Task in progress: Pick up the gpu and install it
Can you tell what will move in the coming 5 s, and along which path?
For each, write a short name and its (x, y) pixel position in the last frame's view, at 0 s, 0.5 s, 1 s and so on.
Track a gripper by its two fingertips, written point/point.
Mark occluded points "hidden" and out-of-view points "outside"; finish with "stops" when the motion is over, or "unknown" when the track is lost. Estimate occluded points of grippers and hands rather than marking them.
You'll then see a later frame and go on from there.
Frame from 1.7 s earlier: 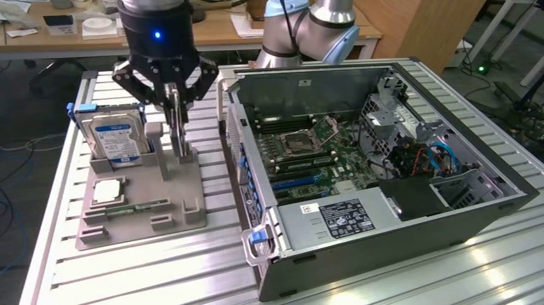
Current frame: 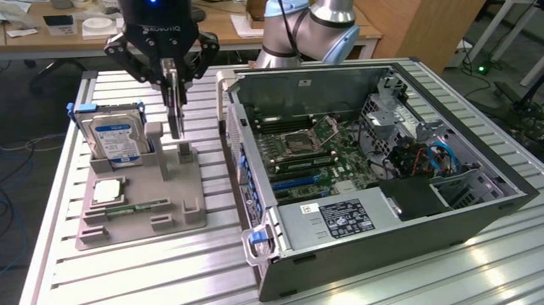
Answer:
graphics card: (173, 99) (185, 98) (196, 97) (205, 96) (213, 95) (221, 94) (228, 94) (235, 93) (243, 93) (251, 92) (259, 92)
gripper: (182, 102)/(169, 103) (192, 101)/(179, 102) (202, 100)/(190, 101) (211, 99)/(199, 100) (218, 99)/(206, 100) (224, 98)/(212, 99) (230, 98)/(218, 99) (236, 97)/(225, 98) (244, 97)/(232, 97) (251, 96)/(239, 97) (259, 95)/(247, 96)

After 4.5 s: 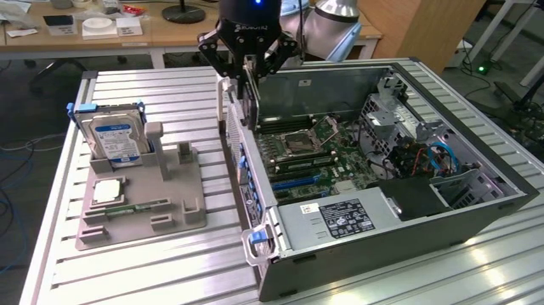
graphics card: (251, 92) (259, 92) (268, 92) (275, 91) (284, 90) (295, 90) (306, 89) (317, 88) (329, 87) (339, 86) (348, 85)
gripper: (251, 96)/(239, 97) (259, 95)/(247, 96) (267, 95)/(256, 96) (273, 97)/(262, 98) (281, 96)/(270, 97) (291, 95)/(281, 96) (303, 94)/(293, 95) (315, 93)/(305, 94) (326, 92)/(316, 93) (337, 91)/(327, 92) (347, 90)/(338, 91)

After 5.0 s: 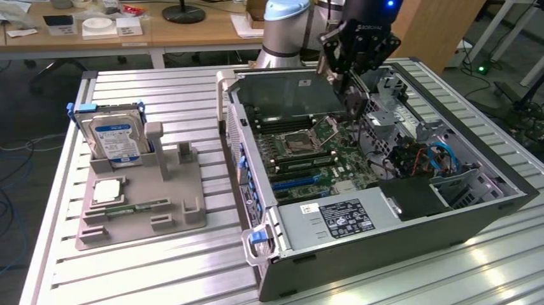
graphics card: (348, 85) (358, 84) (363, 84) stops
gripper: (347, 90)/(338, 91) (358, 90)/(349, 90) (366, 89)/(357, 89) stops

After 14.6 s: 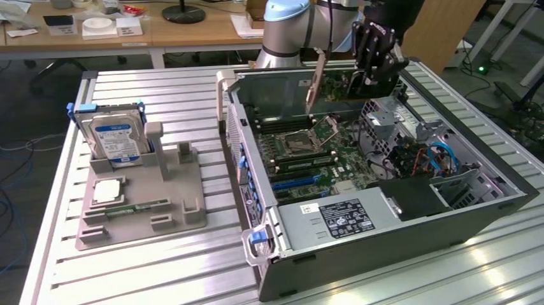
graphics card: (354, 84) (353, 86) (352, 88) (351, 90) (350, 92) (347, 96) (345, 99) (343, 102) (342, 105) (341, 108) (340, 111)
gripper: (357, 87)/(361, 93) (355, 90)/(360, 96) (354, 92)/(358, 98) (353, 95)/(357, 101) (353, 95)/(357, 102) (353, 99)/(357, 105) (348, 101)/(352, 108) (345, 104)/(349, 110) (345, 107)/(349, 114) (344, 110)/(348, 117) (344, 112)/(348, 118)

